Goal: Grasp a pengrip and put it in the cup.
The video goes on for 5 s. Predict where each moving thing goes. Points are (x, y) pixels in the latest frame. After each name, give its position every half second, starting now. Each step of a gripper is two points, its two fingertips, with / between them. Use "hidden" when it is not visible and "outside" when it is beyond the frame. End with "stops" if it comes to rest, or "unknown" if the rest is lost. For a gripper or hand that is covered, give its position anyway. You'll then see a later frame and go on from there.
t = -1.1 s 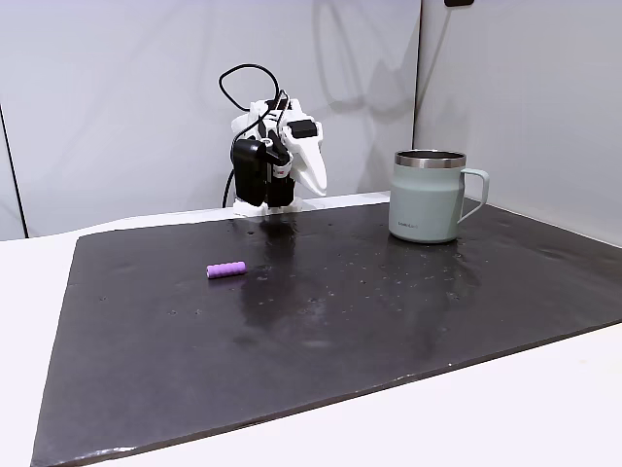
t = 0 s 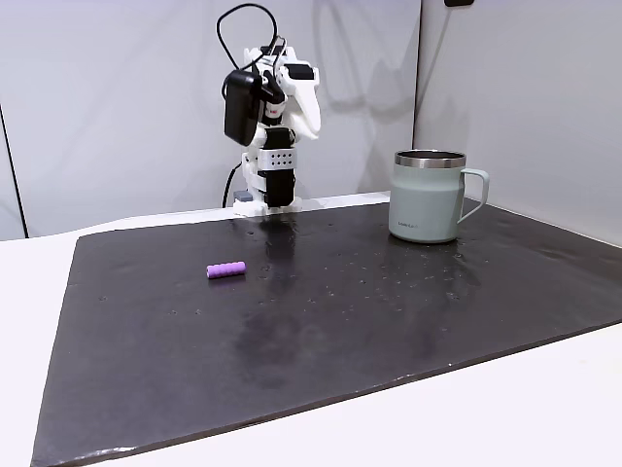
purple pen grip: (225, 270) (225, 270) (225, 270) (225, 270) (225, 269) (220, 266) (236, 229) (265, 169) (302, 120) (371, 115) (426, 110)
white robot gripper: (317, 131)/(316, 138) (269, 130)/(270, 132) (228, 140)/(232, 137) (223, 197)/(225, 192) (228, 247)/(220, 240) (219, 264)/(215, 255) (233, 234)/(230, 227) (263, 173)/(259, 168) (302, 122)/(296, 121) (374, 115)/(364, 116) (431, 110)/(419, 113)

